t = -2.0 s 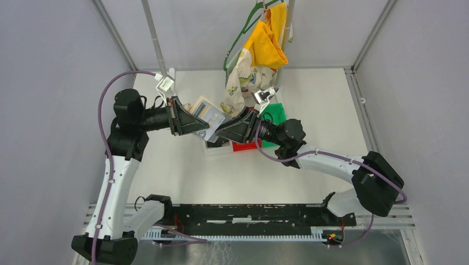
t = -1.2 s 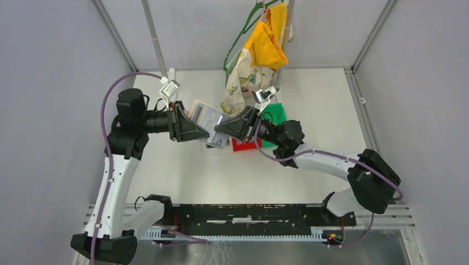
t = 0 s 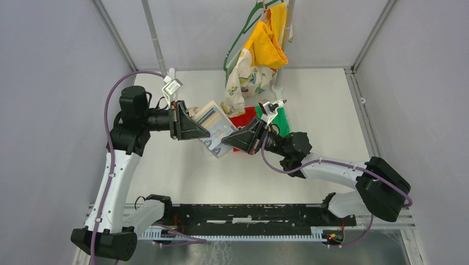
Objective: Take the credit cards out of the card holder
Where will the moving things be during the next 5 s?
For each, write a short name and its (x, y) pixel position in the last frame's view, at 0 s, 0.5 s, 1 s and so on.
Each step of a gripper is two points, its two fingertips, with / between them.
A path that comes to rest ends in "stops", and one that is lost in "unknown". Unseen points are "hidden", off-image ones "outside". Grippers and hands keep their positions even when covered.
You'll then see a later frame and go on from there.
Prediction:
tan card holder: (215, 129) (215, 128) (216, 128) (217, 127) (218, 128) (217, 129) (216, 130) (216, 133) (216, 139) (214, 145) (213, 148)
first silver credit card: (221, 135) (221, 135) (225, 137) (238, 131) (247, 118) (247, 124) (247, 130) (245, 132) (245, 132) hidden hidden
second silver credit card: (223, 143) (223, 141) (223, 141) (223, 140) (224, 141) (224, 142) (224, 144) (224, 147) (224, 153) (221, 158) (218, 162)
robot's left gripper: (210, 133)/(210, 134) (210, 133)/(210, 134) (209, 132)/(209, 133) (208, 130)/(208, 131) (208, 131)/(208, 132) (208, 131)/(208, 132) (207, 133)/(207, 134) (207, 136)/(206, 138) (207, 143)/(206, 145) (206, 147)/(206, 149) (206, 151)/(205, 153)
robot's right gripper: (222, 139)/(222, 139) (220, 136)/(219, 134) (225, 140)/(225, 140) (248, 133)/(248, 133) (251, 119)/(251, 119) (245, 132)/(245, 132) (241, 131)/(248, 125) (248, 122)/(261, 105) (233, 131)/(235, 110) (211, 143)/(211, 120) (210, 149)/(209, 137)

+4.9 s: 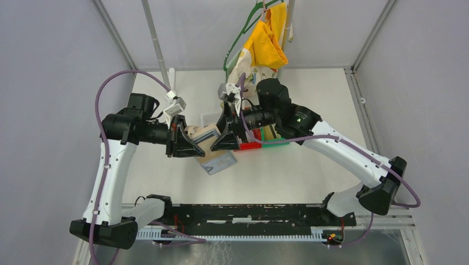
tan card holder: (213, 149) (213, 147) (214, 146) (219, 129) (217, 120) (214, 120) (212, 124) (206, 131) (200, 142) (205, 141) (204, 139)
second silver credit card: (218, 163) (218, 161) (218, 162) (216, 146) (209, 137) (204, 135) (202, 136) (196, 139) (189, 143) hidden hidden
robot's left gripper: (206, 151)/(205, 153) (206, 150)/(206, 152) (208, 146)/(205, 155) (206, 144)/(203, 153) (204, 133)/(202, 141) (199, 134)/(199, 135) (199, 135)/(199, 135) (192, 140)/(193, 140) (181, 145)/(181, 145) (182, 137)/(182, 138) (184, 133)/(184, 134)
robot's right gripper: (211, 148)/(210, 136) (208, 146)/(208, 144) (214, 142)/(214, 140) (223, 122)/(222, 120) (221, 115)/(221, 114) (218, 117)/(217, 116) (230, 123)/(231, 113) (227, 122)/(239, 104) (211, 140)/(219, 118) (202, 142)/(213, 120) (191, 146)/(203, 123)

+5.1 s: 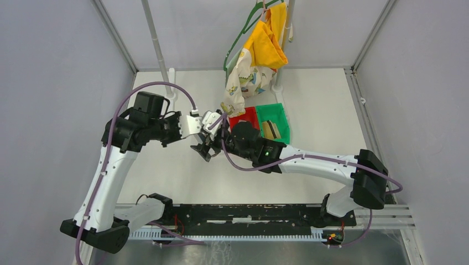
tan card holder: (204, 138) (206, 137) (207, 135) (207, 135) (208, 135) (211, 136) (216, 139) (218, 138) (216, 135) (213, 130) (213, 128)
second silver credit card: hidden hidden hidden hidden hidden (201, 135) (204, 138) (208, 137) (210, 133) (209, 128) (207, 126)
robot's left gripper: (184, 133)/(184, 134) (186, 135)/(186, 135) (187, 133)/(187, 134) (188, 132)/(188, 133) (198, 133)/(202, 147) (200, 136)/(201, 140) (204, 137)/(204, 139) (212, 136)/(212, 137) (214, 135)/(215, 136) (212, 128)/(212, 129) (211, 127)/(212, 128)
robot's right gripper: (192, 144)/(204, 122) (201, 138)/(212, 119) (200, 137)/(208, 120) (201, 134)/(203, 128) (201, 137)/(202, 134) (207, 138)/(208, 135) (209, 141)/(209, 138) (226, 135)/(227, 109) (222, 137)/(222, 124) (220, 138)/(220, 131) (216, 135)/(216, 130)

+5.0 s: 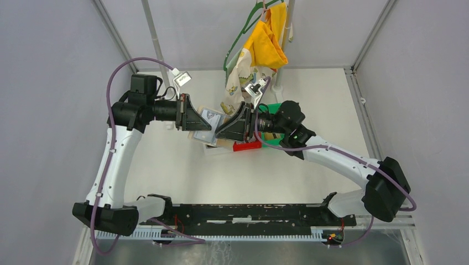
tan card holder: (213, 128) (209, 127) (207, 126) (205, 125) stops
second silver credit card: (207, 126) (204, 125) (202, 124) stops
robot's right gripper: (216, 134)/(216, 130) (212, 131)/(211, 130) (209, 129)/(209, 129) (206, 129)/(206, 129) (207, 129)/(207, 129) (205, 127)/(205, 127) (208, 126)/(208, 126) (208, 126)/(208, 126) (207, 123)/(207, 122) stops

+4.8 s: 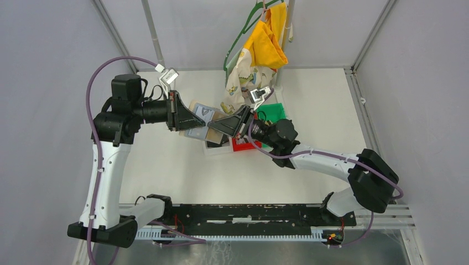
tan card holder: (204, 122) (204, 123) (208, 123) (206, 121) (207, 122) stops
second silver credit card: (200, 122) (203, 122) (206, 122) (205, 121) (206, 122) (210, 125) (212, 126) (212, 125) (211, 124) (213, 126) (221, 127)
robot's right gripper: (209, 122)/(209, 122) (212, 124)/(212, 124) (216, 124)/(216, 124) (216, 121)/(214, 121) (214, 121)/(214, 121) (221, 125)/(221, 125) (223, 128)/(223, 128) (224, 126)/(222, 125) (220, 123)/(219, 122) (222, 126)/(222, 126) (227, 128)/(227, 128)

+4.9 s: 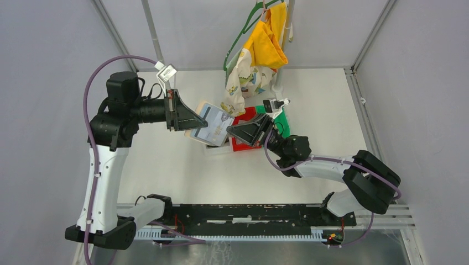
tan card holder: (210, 124) (209, 124) (207, 121) (206, 122) (207, 126) (208, 128) (208, 133) (205, 140) (204, 144) stops
second silver credit card: (219, 127) (227, 130) (251, 126) (253, 125) (245, 132) (245, 132) (244, 132) (244, 132) (244, 132) hidden hidden
robot's left gripper: (208, 123)/(208, 123) (207, 122)/(207, 123) (204, 119)/(205, 120) (202, 121)/(203, 121) (203, 125)/(203, 125) (203, 128)/(204, 128) (203, 129)/(204, 130) (201, 138)/(202, 139) (200, 144)/(200, 145) stops
robot's right gripper: (227, 128)/(227, 128) (234, 128)/(234, 128) (260, 125)/(260, 125) (258, 123)/(258, 123) (247, 131)/(247, 131) (242, 130)/(249, 128) (240, 127)/(253, 115) (241, 142)/(247, 123) (226, 155)/(227, 133) (219, 150)/(219, 127) (213, 147)/(213, 146)

